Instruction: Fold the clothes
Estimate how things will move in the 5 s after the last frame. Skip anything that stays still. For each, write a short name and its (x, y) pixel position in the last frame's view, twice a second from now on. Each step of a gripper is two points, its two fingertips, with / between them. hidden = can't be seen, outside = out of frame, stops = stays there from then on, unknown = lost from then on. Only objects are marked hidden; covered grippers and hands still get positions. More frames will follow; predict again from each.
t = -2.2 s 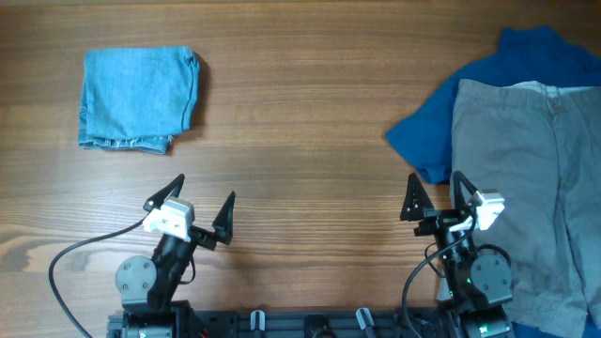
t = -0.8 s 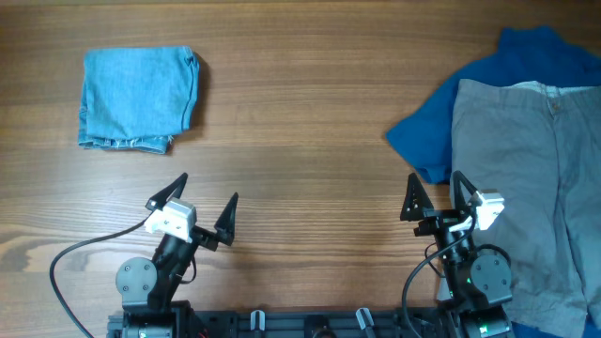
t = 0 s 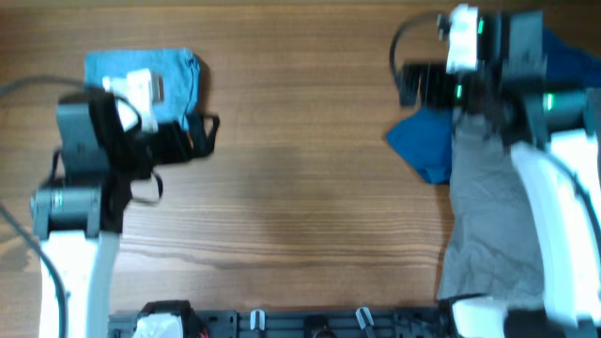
grey shorts: (532, 202) (532, 202) (522, 178) (512, 155) (367, 166) (364, 167) (364, 167) (364, 167) (323, 148) (290, 132) (282, 128)
robot's left gripper: (169, 126)/(216, 121) (174, 112)/(209, 106) (161, 99)/(195, 94) (153, 105)/(187, 100) (78, 119)/(124, 103) (237, 74)/(266, 76) (288, 89)/(304, 94) (260, 81)/(285, 85) (298, 91)/(298, 91) (204, 50)/(224, 43) (182, 125)/(215, 113)
robot's right gripper: (397, 76)/(450, 72) (455, 71)/(484, 85) (469, 107)/(469, 107) (457, 26)/(457, 26) (231, 172)/(262, 143) (403, 68)/(442, 83) (403, 73)/(444, 88) (403, 74)/(444, 87) (403, 74)/(444, 87) (405, 91)/(434, 99) (387, 154)/(422, 161)

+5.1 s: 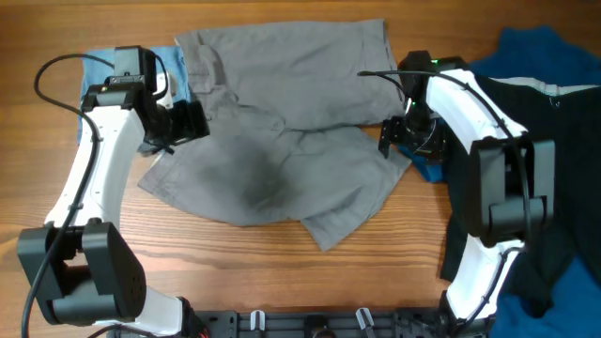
grey shorts: (280, 127) (294, 117) (306, 110) (309, 110) (311, 111) (312, 110) (332, 127) (344, 137) stops
robot's left gripper: (170, 140)/(208, 128) (146, 152)/(185, 136) (177, 165)/(215, 152) (175, 165)/(212, 153) (188, 200)/(221, 186) (223, 205)/(223, 205) (184, 218)/(184, 218) (221, 227)/(232, 223) (300, 279)/(319, 272) (303, 271)/(318, 264) (288, 261)/(308, 249)
robot's right gripper: (387, 156)/(424, 163) (416, 103)/(417, 103) (426, 119)/(452, 129) (393, 198)/(393, 198) (444, 173)/(445, 174) (444, 170)/(445, 170) (470, 172)/(471, 172) (480, 160)/(481, 160) (480, 160)/(481, 160) (480, 156)/(481, 156) (480, 155)/(481, 156)

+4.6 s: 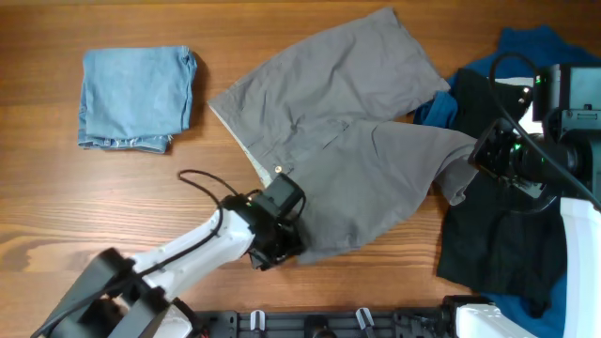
grey shorts: (343, 137) (343, 137) (332, 139) (334, 145) (336, 147) (332, 142) (326, 148) (327, 148) (317, 118) (317, 122) (316, 125)
robot's left gripper: (285, 263)/(304, 255) (292, 262)/(307, 252) (247, 272)/(247, 272) (176, 244)/(193, 229) (298, 279)/(320, 267) (248, 275)/(248, 275) (189, 210)/(189, 210) (273, 209)/(273, 209) (220, 127)/(234, 122) (217, 213)/(241, 202) (239, 217)/(239, 217)
robot's right gripper: (480, 155)/(481, 156) (480, 155)/(481, 156) (482, 155)/(483, 156) (483, 142)/(484, 142) (484, 143)/(484, 144) (480, 140)/(481, 141) (441, 94)/(442, 95) (431, 110)/(432, 111) (430, 123)/(437, 127) (448, 132)/(454, 135) (447, 132)/(455, 135)

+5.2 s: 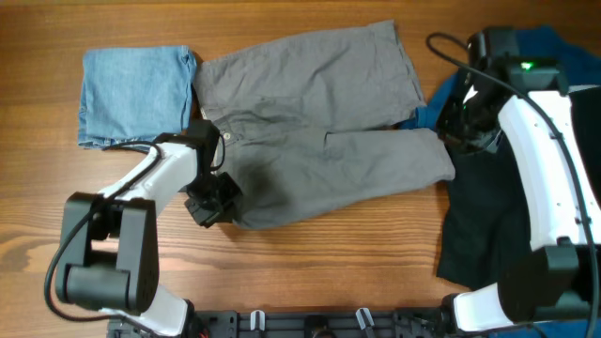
grey shorts: (316, 126) (311, 122) (311, 121) (314, 121) (318, 123) (322, 124) (330, 122) (326, 122) (317, 121) (310, 120) (310, 120)
folded blue denim: (137, 99) (137, 99) (137, 99) (137, 99) (137, 99) (137, 99) (137, 99) (134, 98) (129, 98) stops
robot's left gripper: (234, 220)/(234, 220) (227, 205)/(227, 205) (220, 194)/(220, 194) (219, 194)/(220, 193) (219, 191)/(220, 191) (197, 210)/(197, 210) (207, 180)/(207, 180) (180, 151)/(205, 132) (210, 140)/(211, 140) (177, 142)/(207, 121) (180, 151)/(208, 130)
robot's right gripper: (444, 141)/(453, 144) (428, 176)/(447, 189) (427, 175)/(434, 179) (428, 179)/(441, 189) (435, 195)/(436, 195) (492, 139)/(493, 139) (456, 43)/(456, 43) (402, 51)/(425, 63) (409, 78)/(430, 86) (410, 83)/(435, 93) (412, 93)/(438, 101)

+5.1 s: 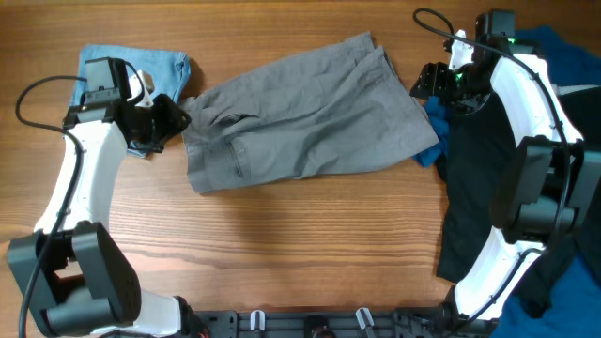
grey shorts: (310, 120) (311, 119) (313, 117) (319, 126) (286, 157) (284, 155) (281, 153) (279, 151) (284, 156) (288, 160) (288, 162)
robot's left gripper: (179, 129)/(190, 121) (211, 100)/(219, 95) (184, 170)/(211, 153) (221, 171)/(221, 170) (171, 188)/(178, 184) (150, 162)/(181, 144) (175, 162)/(175, 162) (190, 126)/(199, 119) (227, 112)/(234, 109) (237, 153)/(244, 148) (201, 195)/(216, 182)
robot's right gripper: (412, 93)/(438, 101) (411, 93)/(438, 101) (410, 102)/(437, 112) (411, 103)/(434, 112) (342, 79)/(365, 73) (337, 78)/(338, 78) (349, 56)/(349, 56) (380, 96)/(392, 97) (387, 159)/(387, 159) (378, 87)/(386, 89) (387, 103)/(392, 105)

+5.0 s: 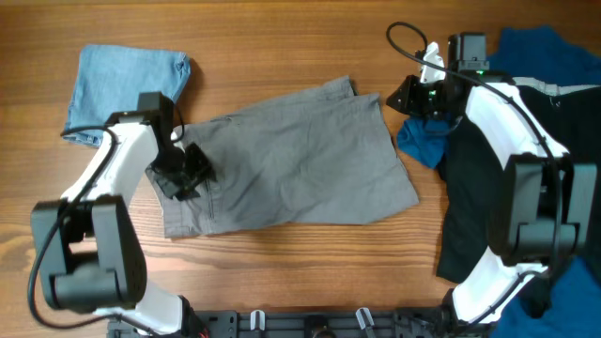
grey shorts: (288, 162) (317, 162) (317, 162) (317, 162) (317, 162) (318, 162) (319, 160) (318, 159) (315, 161) (310, 163) (300, 167)
robot's left gripper: (201, 195)/(216, 182) (167, 151)/(206, 129) (178, 130)/(209, 121) (199, 141)/(199, 141) (179, 147)/(218, 133) (179, 128)/(215, 116) (201, 129)/(201, 129) (183, 152)/(185, 151) (158, 171)/(188, 160) (162, 153)/(190, 144) (148, 166)/(169, 157)
robot's right gripper: (387, 103)/(392, 105) (395, 144)/(402, 148) (400, 97)/(416, 102) (419, 87)/(440, 93) (401, 92)/(419, 94) (405, 91)/(405, 91) (405, 90)/(405, 90) (400, 55)/(400, 55) (394, 109)/(410, 115) (391, 132)/(407, 137) (391, 136)/(410, 144)

